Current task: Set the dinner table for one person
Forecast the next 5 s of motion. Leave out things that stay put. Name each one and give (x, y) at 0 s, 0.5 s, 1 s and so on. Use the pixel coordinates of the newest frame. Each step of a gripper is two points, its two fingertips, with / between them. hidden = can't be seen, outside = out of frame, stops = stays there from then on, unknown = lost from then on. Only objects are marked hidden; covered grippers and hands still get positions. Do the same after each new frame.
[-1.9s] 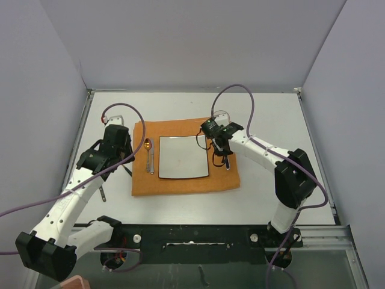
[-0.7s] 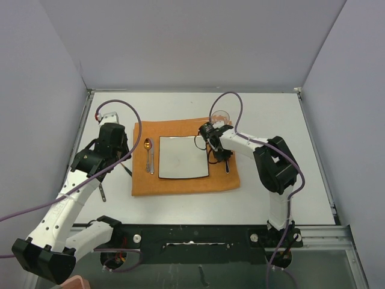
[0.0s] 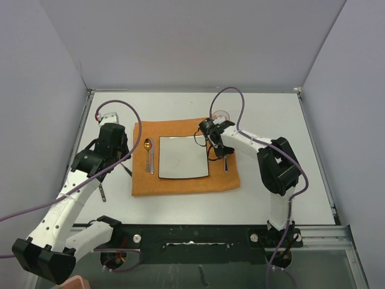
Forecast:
gold fork with dark handle: (120, 161) (120, 161) (120, 161) (120, 161) (120, 161) (121, 158) (112, 144) (143, 139) (175, 135) (194, 139) (205, 143)
robot's left gripper: (118, 152)/(124, 151) (121, 174)/(126, 170) (124, 172)/(128, 168) (124, 166)/(127, 162) (123, 169)/(127, 165) (125, 166)/(126, 166) (109, 144)/(110, 143) (144, 125)/(145, 125) (175, 133)/(176, 133) (194, 136)/(195, 136) (211, 147)/(212, 147)
robot's right gripper: (226, 154)/(230, 153) (221, 128)/(227, 127) (221, 131)/(227, 130) (222, 131)/(228, 130) (222, 131)/(228, 130) (223, 131)/(229, 129) (223, 131)/(229, 129) (226, 129)/(232, 127) (236, 122)/(243, 121) (244, 123)/(251, 123) (245, 120)/(252, 120)

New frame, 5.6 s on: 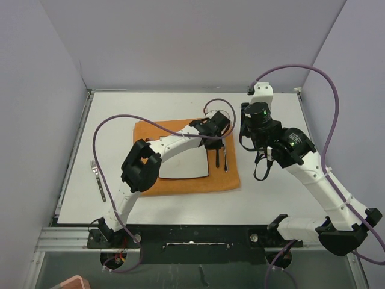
robot's left gripper: (216, 148)/(217, 148) (210, 157)/(212, 157) (213, 152)/(214, 152) (213, 152)/(214, 152) (213, 152)/(215, 152) (215, 154)/(216, 153) (214, 155)/(218, 155) (210, 145)/(213, 145) (148, 142)/(149, 142) (147, 151)/(148, 150) (142, 151)/(144, 151)
robot's right gripper: (245, 120)/(253, 120) (246, 120)/(253, 120) (244, 121)/(251, 120) (243, 121)/(250, 121) (242, 125)/(249, 124) (242, 125)/(249, 124) (241, 125)/(248, 124) (241, 125)/(246, 125) (232, 149)/(233, 149) (215, 160)/(222, 158) (213, 165)/(218, 164)

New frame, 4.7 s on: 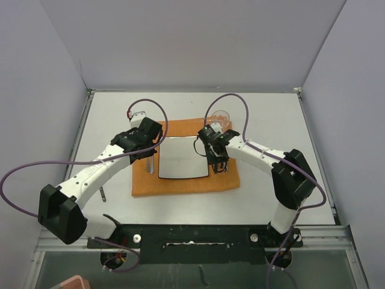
robot's left gripper: (145, 152)/(146, 151) (140, 151)/(142, 151) (137, 150)/(138, 149) (137, 148)/(139, 148) (134, 153)/(135, 153) (144, 165)/(145, 165) (143, 162)/(143, 162) stops
robot's right gripper: (214, 162)/(219, 161) (214, 164)/(219, 163) (216, 164)/(220, 163) (217, 163)/(220, 163) (208, 142)/(219, 140) (221, 126)/(223, 125) (226, 124)/(227, 124) (231, 117)/(233, 117) (235, 117)/(236, 117) (239, 139)/(241, 139) (232, 153)/(234, 153)

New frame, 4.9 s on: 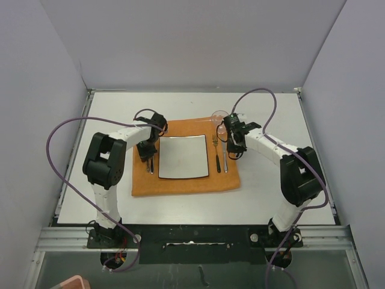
gold-bowled spoon: (148, 155) (149, 155) (149, 155) (150, 155) (150, 155) (150, 155) (150, 155) (151, 154) (154, 149) stops
silver spoon: (152, 156) (152, 156) (153, 156) (154, 156) (154, 156) (154, 156) (154, 156) (154, 155) (157, 150) stops
clear drinking glass: (221, 121) (221, 121) (221, 120) (221, 120) (221, 120) (221, 120) (221, 120) (222, 120) (228, 124) stops
robot's left gripper: (143, 161)/(144, 161) (146, 159)/(147, 159) (144, 137)/(144, 137) (138, 135)/(138, 135) (127, 145)/(131, 143) (129, 141)/(133, 138) (132, 140)/(135, 137) (133, 139)/(135, 136) (146, 130)/(146, 130) (150, 131)/(150, 130) (149, 133)/(150, 132)
robot's right gripper: (233, 152)/(234, 152) (230, 156)/(232, 156) (233, 155)/(234, 155) (250, 153)/(251, 153) (237, 135)/(239, 135) (225, 134)/(231, 134) (223, 134)/(229, 134) (224, 135)/(230, 135) (226, 135)/(230, 135) (221, 159)/(228, 158) (228, 175)/(240, 175)

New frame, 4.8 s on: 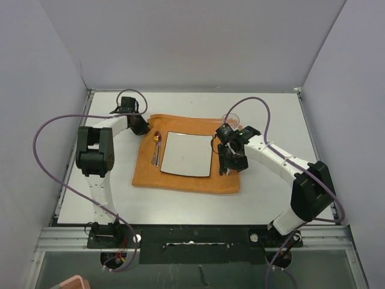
orange cloth placemat: (189, 155) (189, 155) (189, 156) (191, 156) (193, 156) (195, 154) (198, 151) (201, 147) stops
white square plate: (187, 155) (187, 155) (187, 155) (190, 155) (192, 155) (195, 154) (197, 151) (200, 148) stops
gold fork with dark handle: (221, 157) (221, 157) (221, 157) (223, 154) (225, 151) (227, 149) (229, 147) stops
silver table knife: (229, 158) hidden hidden hidden (233, 149) (234, 149) (236, 147) stops
gold-bowled spoon: (155, 148) (155, 148) (155, 150) (157, 153) (158, 155) (160, 155) (163, 150) (166, 145) stops
silver spoon: (158, 149) (158, 149) (158, 150) (160, 153) (162, 155) (164, 154) (167, 150) (170, 146) stops
clear drinking glass: (230, 124) (230, 124) (229, 123) (228, 121) (227, 119) (228, 117) (232, 115) (236, 114) stops
robot's left gripper: (150, 132)/(150, 132) (149, 134)/(150, 133) (148, 135)/(149, 134) (145, 138)/(146, 138) (144, 140)/(145, 140) (152, 137)/(153, 137) (157, 130)/(158, 129) (161, 128)/(162, 128) (149, 126)/(154, 125) (146, 109)/(153, 110) (110, 125)/(122, 126)
robot's right gripper: (226, 172)/(237, 171) (234, 184)/(245, 185) (235, 186)/(237, 186) (244, 178)/(246, 178) (246, 175)/(247, 175) (244, 173)/(246, 173) (246, 171)/(247, 172) (249, 168)/(250, 169) (237, 154)/(252, 158) (215, 125)/(234, 119) (245, 122)/(269, 113)

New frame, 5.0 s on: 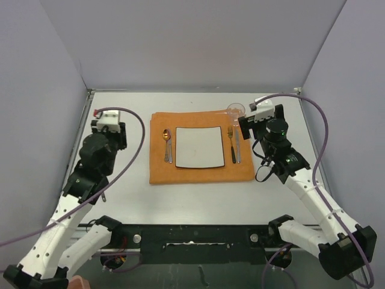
robot's left gripper: (111, 125)/(122, 126) (109, 132)/(121, 133) (102, 141)/(126, 140) (97, 135)/(122, 134) (109, 149)/(131, 151) (110, 158)/(131, 158) (94, 127)/(118, 123) (97, 109)/(123, 106) (101, 156)/(124, 145) (108, 162)/(127, 149) (115, 113)/(135, 119)
robot's right gripper: (245, 122)/(269, 114) (252, 121)/(277, 116) (260, 141)/(283, 140) (261, 130)/(286, 130) (257, 143)/(280, 141) (253, 154)/(274, 152) (246, 120)/(270, 116) (227, 122)/(249, 112) (233, 125)/(256, 114) (233, 128)/(256, 117) (230, 123)/(253, 112)

